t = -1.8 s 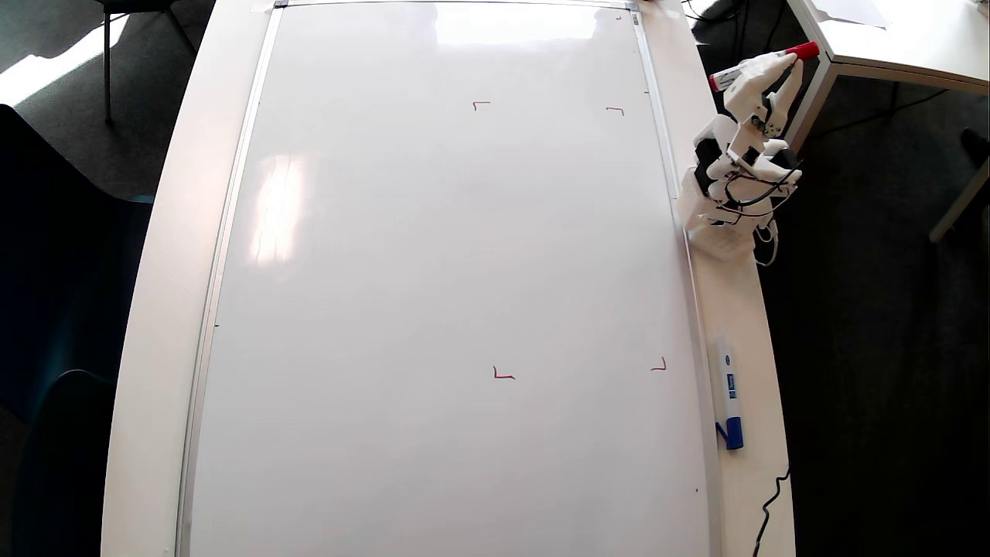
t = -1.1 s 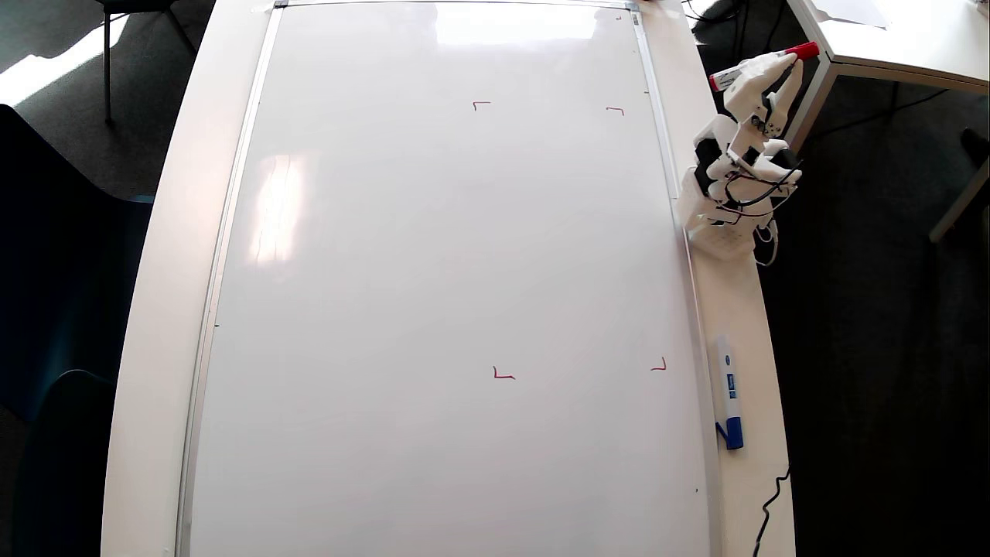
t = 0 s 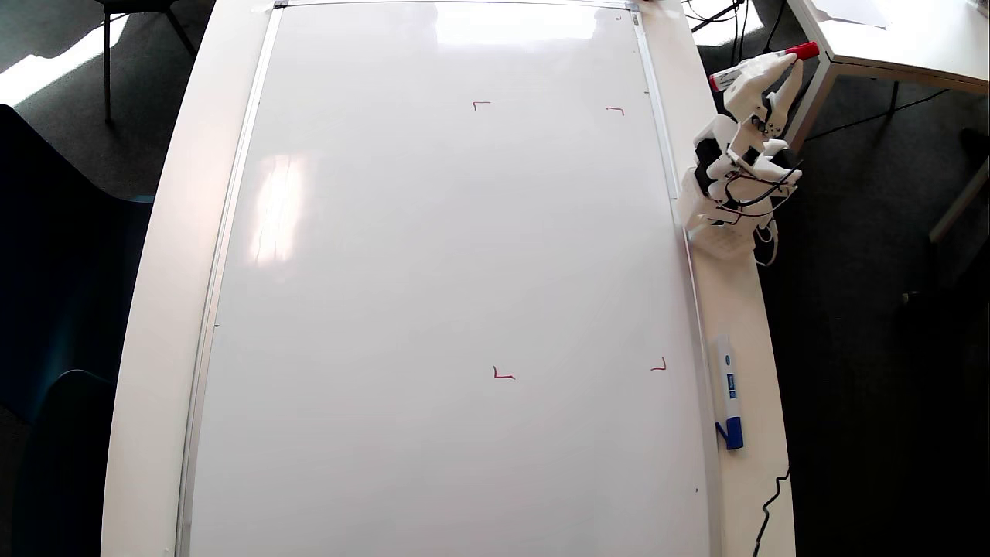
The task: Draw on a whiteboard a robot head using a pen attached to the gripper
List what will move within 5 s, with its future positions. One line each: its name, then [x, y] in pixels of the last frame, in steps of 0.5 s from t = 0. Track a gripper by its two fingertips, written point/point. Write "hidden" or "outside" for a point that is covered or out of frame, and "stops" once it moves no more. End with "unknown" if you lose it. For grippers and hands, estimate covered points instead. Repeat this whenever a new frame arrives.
red whiteboard marker: [763, 67] [761, 67] [759, 68] [758, 68] [758, 68] [758, 68] [758, 68] [759, 66] [776, 56] [743, 45] [664, 56]
gripper: [801, 57]/[801, 57] [801, 57]/[801, 57] [801, 57]/[801, 57] [801, 57]/[801, 57] [801, 57]/[801, 57] [801, 57]/[801, 57] [801, 57]/[801, 57] [802, 57]/[802, 57] [831, 51]/[831, 51] [794, 19]/[794, 19] [680, 34]/[680, 34]

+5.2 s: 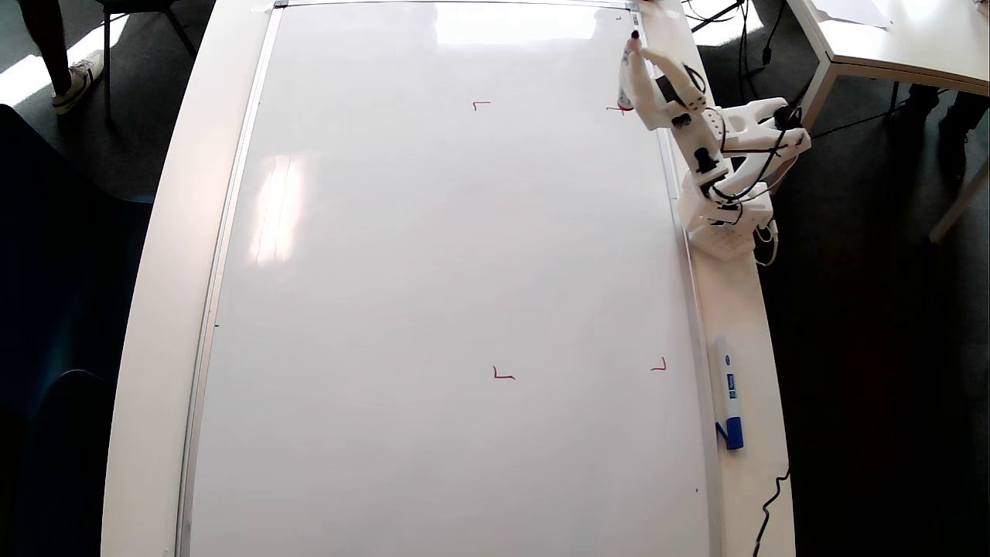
red whiteboard marker: [628, 73] [597, 118] [543, 166] [518, 149] [492, 169] [527, 196] [552, 200] [570, 219] [563, 243] [555, 259] [554, 264]
gripper: [639, 56]/[639, 56] [580, 110]/[580, 110] [517, 163]/[517, 163] [488, 142]/[488, 142] [447, 181]/[447, 181] [497, 224]/[497, 224] [510, 231]/[510, 231] [547, 263]/[547, 263] [536, 283]/[535, 283] [525, 304]/[525, 303] [527, 308]/[527, 308]

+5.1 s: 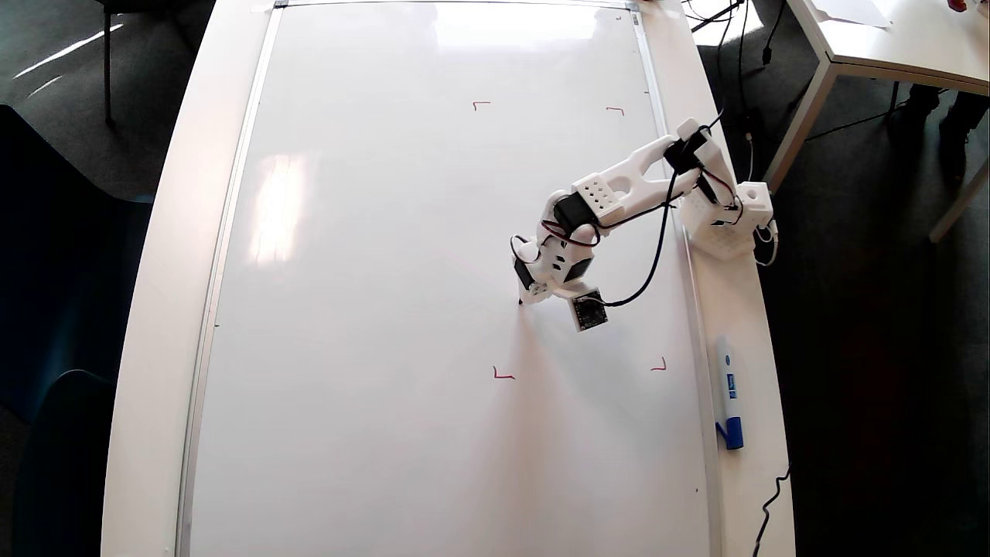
red whiteboard marker: [554, 265] [563, 260] [581, 253] [611, 243] [631, 233] [632, 222] [637, 229] [637, 228] [630, 206] [623, 163] [628, 134]
gripper: [528, 308]/[528, 308] [541, 303]/[541, 303] [559, 294]/[559, 294] [595, 283]/[595, 283] [619, 269]/[619, 269] [612, 253]/[612, 253] [623, 268]/[623, 268] [624, 265]/[624, 265] [612, 247]/[612, 247] [598, 199]/[599, 199] [589, 152]/[589, 152]

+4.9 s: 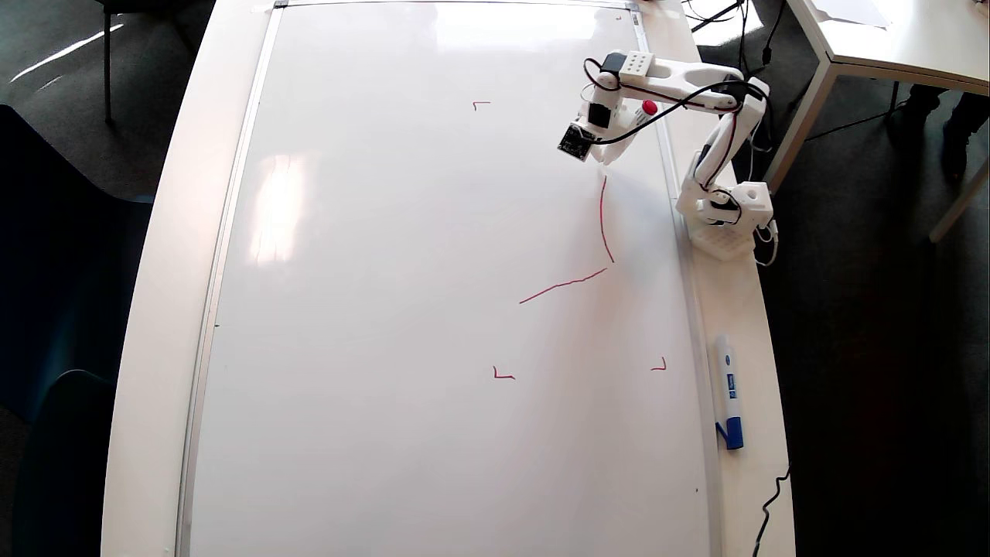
red whiteboard marker: [628, 135] [628, 133] [625, 129] [622, 126] [619, 122] [602, 125] [578, 138] [549, 142] [544, 164] [544, 190] [554, 227]
gripper: [595, 163]/[595, 162] [595, 161]/[595, 161] [607, 177]/[607, 176] [605, 179]/[605, 179] [584, 149]/[584, 149] [561, 153]/[561, 153] [542, 170]/[542, 170] [509, 172]/[509, 172] [516, 202]/[516, 202] [520, 236]/[520, 236] [533, 278]/[533, 278]

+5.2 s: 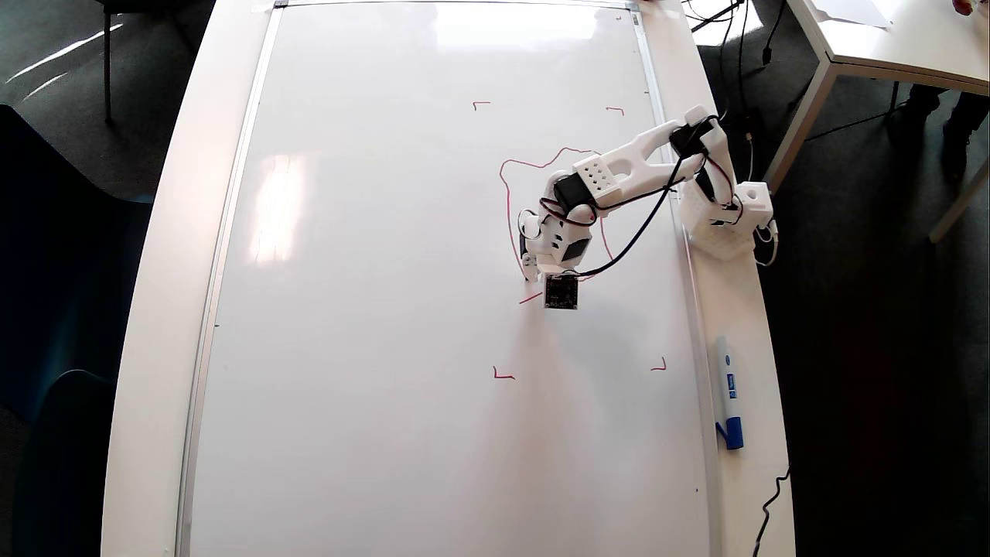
red whiteboard marker: [558, 241] [565, 258] [571, 235] [577, 222] [579, 225] [580, 226] [583, 223] [582, 215] [580, 213] [584, 217] [585, 201]
gripper: [538, 287]/[538, 287] [538, 306]/[538, 306] [531, 280]/[531, 280] [556, 266]/[556, 266] [554, 269]/[554, 269] [557, 273]/[557, 273] [568, 270]/[568, 270] [567, 253]/[567, 253] [555, 257]/[555, 257] [562, 276]/[562, 276] [544, 243]/[544, 243]

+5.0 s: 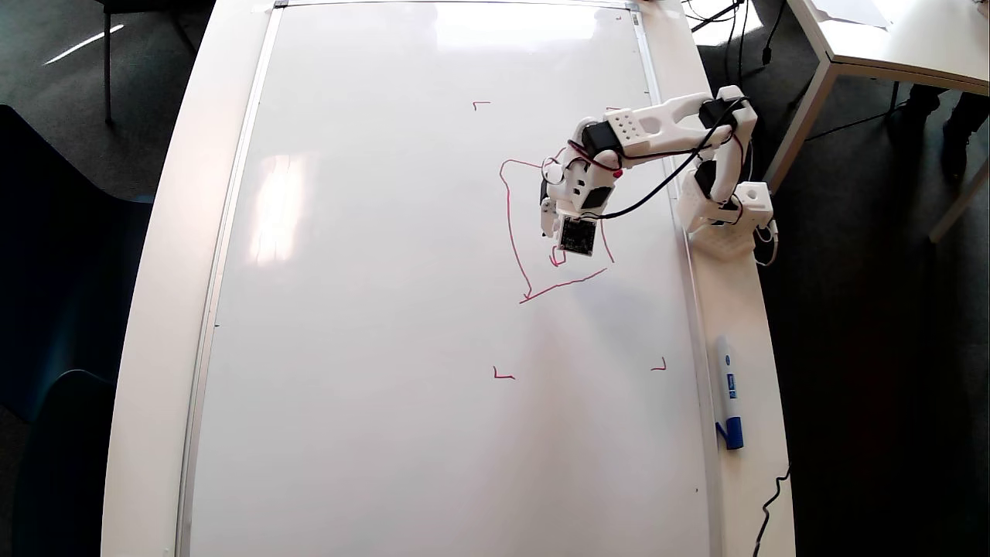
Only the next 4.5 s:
red whiteboard marker: [585, 201] [586, 175] [587, 156] [580, 163] [574, 169] [570, 175] [575, 177] [581, 179] [590, 173] [594, 168]
gripper: [544, 243]/[544, 243] [546, 205]/[546, 205] [546, 181]/[546, 181] [532, 178]/[532, 178] [534, 193]/[534, 192] [534, 213]/[534, 213] [555, 220]/[555, 220] [559, 218]/[559, 218] [573, 213]/[573, 212] [570, 203]/[570, 203]

